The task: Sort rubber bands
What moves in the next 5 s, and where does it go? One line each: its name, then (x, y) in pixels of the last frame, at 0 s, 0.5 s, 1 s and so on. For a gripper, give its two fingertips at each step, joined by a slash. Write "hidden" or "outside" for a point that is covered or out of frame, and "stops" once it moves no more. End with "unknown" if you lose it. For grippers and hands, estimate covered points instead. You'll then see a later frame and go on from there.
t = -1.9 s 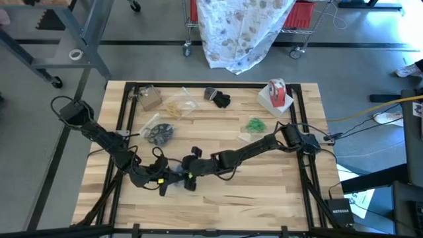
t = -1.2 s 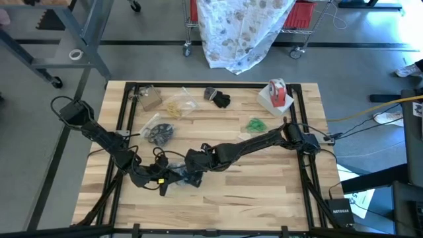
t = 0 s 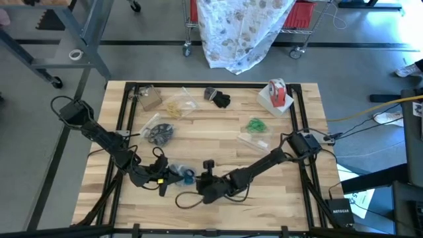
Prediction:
clear bag of blue rubber bands: (183, 175) (184, 178) (184, 179) (180, 180) (178, 184) (185, 170) (186, 169) stops
robot's left gripper: (184, 179)/(184, 179) (181, 179)/(181, 179) (178, 179)/(178, 179) (178, 179)/(178, 180) (165, 181)/(164, 186) (160, 182)/(159, 187) (168, 165)/(169, 170) (171, 163)/(172, 168) (175, 165)/(175, 170) (176, 164)/(177, 169) (180, 163)/(180, 168)
robot's right gripper: (195, 178)/(195, 176) (194, 186)/(194, 186) (190, 182)/(190, 182) (187, 182)/(187, 182) (187, 182)/(187, 182) (185, 169)/(185, 169) (184, 169)/(184, 169) (184, 171)/(184, 171) stops

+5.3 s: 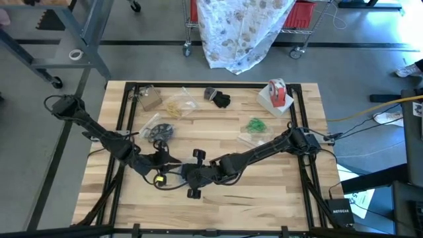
robot's left gripper: (182, 163)/(182, 166) (178, 169)/(178, 169) (172, 168)/(172, 168) (176, 155)/(176, 155) (181, 155)/(181, 155) (185, 162)/(185, 162) (185, 162)/(185, 162) (185, 161)/(185, 161) (188, 162)/(188, 162) (187, 162)/(187, 162) (183, 161)/(183, 161)
robot's right gripper: (183, 173)/(183, 173) (192, 176)/(192, 174) (205, 169)/(207, 162) (197, 157)/(198, 154) (202, 157)/(202, 157) (201, 161)/(201, 161) (196, 161)/(196, 161) (193, 163)/(193, 163) (191, 161)/(191, 161) (193, 159)/(193, 159) (189, 160)/(189, 160)

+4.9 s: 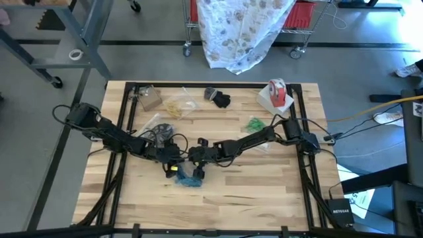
clear bag of blue rubber bands: (189, 174) (189, 174) (188, 174) (189, 172) (189, 171) (188, 171) (189, 170) (191, 168) (193, 167) stops
robot's right gripper: (190, 160)/(190, 160) (193, 158)/(193, 158) (194, 159)/(194, 159) (194, 159)/(194, 159) (191, 158)/(191, 158) (194, 157)/(194, 157) (192, 156)/(192, 156) (196, 155)/(196, 155) (205, 152)/(205, 152) (207, 147)/(207, 147) (197, 150)/(197, 150)

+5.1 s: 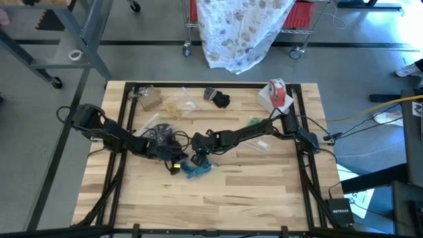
clear bag of blue rubber bands: (195, 165) (195, 166) (195, 166) (196, 167) (196, 166) (196, 165) (196, 165) (196, 165) (197, 163) (197, 159) (204, 140)
robot's left gripper: (188, 157)/(188, 157) (189, 154)/(189, 154) (185, 157)/(185, 157) (179, 163)/(179, 163) (173, 165)/(173, 165) (178, 163)/(178, 163) (177, 166)/(177, 166) (172, 168)/(172, 168) (164, 167)/(164, 167) (166, 158)/(166, 158) (166, 156)/(166, 156)
robot's right gripper: (198, 150)/(198, 150) (198, 150)/(198, 150) (199, 150)/(199, 150) (201, 149)/(201, 149) (201, 149)/(201, 149) (202, 148)/(202, 148) (202, 148)/(202, 148) (202, 148)/(202, 148) (201, 146)/(201, 146) (192, 181)/(192, 181) (189, 147)/(189, 147)

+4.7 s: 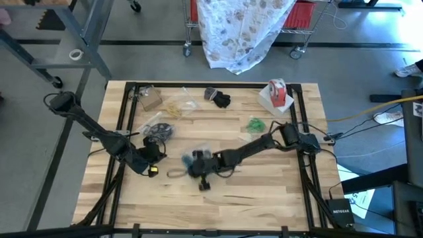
clear bag of blue rubber bands: (196, 157) (208, 133) (211, 126) stops
robot's left gripper: (166, 156)/(166, 156) (167, 156)/(167, 156) (169, 156)/(169, 156) (167, 139)/(167, 139) (161, 132)/(161, 132) (161, 130)/(161, 130) stops
robot's right gripper: (190, 175)/(190, 175) (195, 138)/(195, 138) (201, 141)/(201, 141) (208, 140)/(208, 140) (235, 135)/(235, 135) (252, 129)/(252, 129) (256, 128)/(256, 128) (256, 133)/(256, 133) (261, 134)/(261, 134) stops

